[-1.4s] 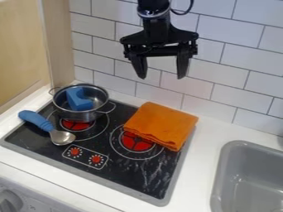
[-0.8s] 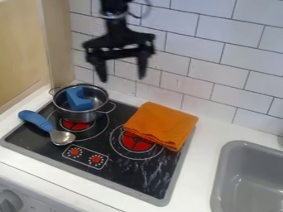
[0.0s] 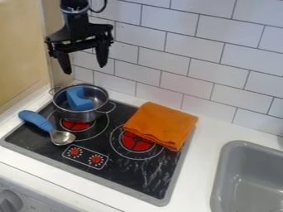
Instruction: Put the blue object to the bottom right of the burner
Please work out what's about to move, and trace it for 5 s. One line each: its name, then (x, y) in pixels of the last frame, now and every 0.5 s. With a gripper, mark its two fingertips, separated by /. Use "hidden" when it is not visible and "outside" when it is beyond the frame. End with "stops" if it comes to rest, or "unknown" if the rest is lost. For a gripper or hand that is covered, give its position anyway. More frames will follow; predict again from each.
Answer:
blue arch block: (78, 99) (78, 99) (78, 99) (76, 100) (75, 100) (77, 96) (79, 93) (105, 94) (128, 112) (140, 141) (147, 158)
black robot gripper: (69, 74)/(102, 67) (66, 83)/(99, 77) (66, 93)/(98, 87) (62, 104)/(92, 98) (61, 109)/(87, 102) (64, 104)/(85, 99) (68, 99)/(83, 95) (92, 100)/(108, 97) (114, 119)/(132, 116) (124, 148)/(148, 146) (129, 167)/(159, 166)

